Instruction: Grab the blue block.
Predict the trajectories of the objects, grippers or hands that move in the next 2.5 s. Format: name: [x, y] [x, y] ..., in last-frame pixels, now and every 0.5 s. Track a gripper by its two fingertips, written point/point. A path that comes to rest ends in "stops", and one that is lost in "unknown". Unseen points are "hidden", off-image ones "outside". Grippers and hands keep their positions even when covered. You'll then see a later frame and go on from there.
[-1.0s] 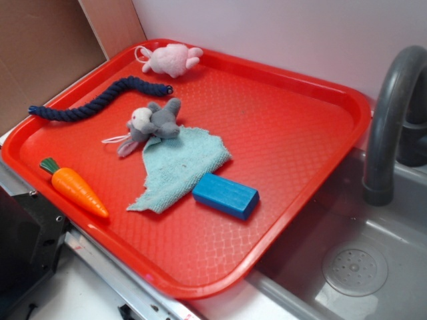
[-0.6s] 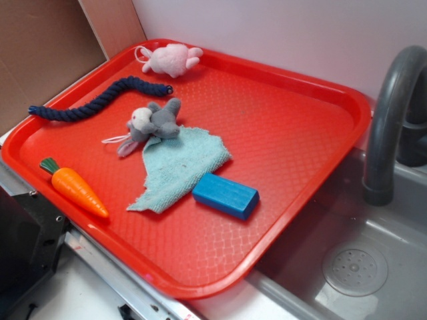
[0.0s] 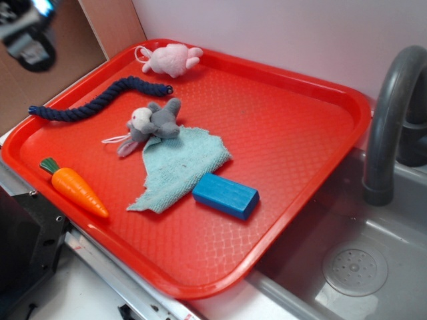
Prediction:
blue block: [225, 196] [225, 196] [225, 196] [225, 196] [222, 193] [213, 184]
robot's right gripper: [53, 22]/[56, 53] [159, 65]/[132, 108] [213, 125]/[181, 170] [229, 177]/[201, 222] [243, 190]/[219, 232] [231, 183]/[214, 217]

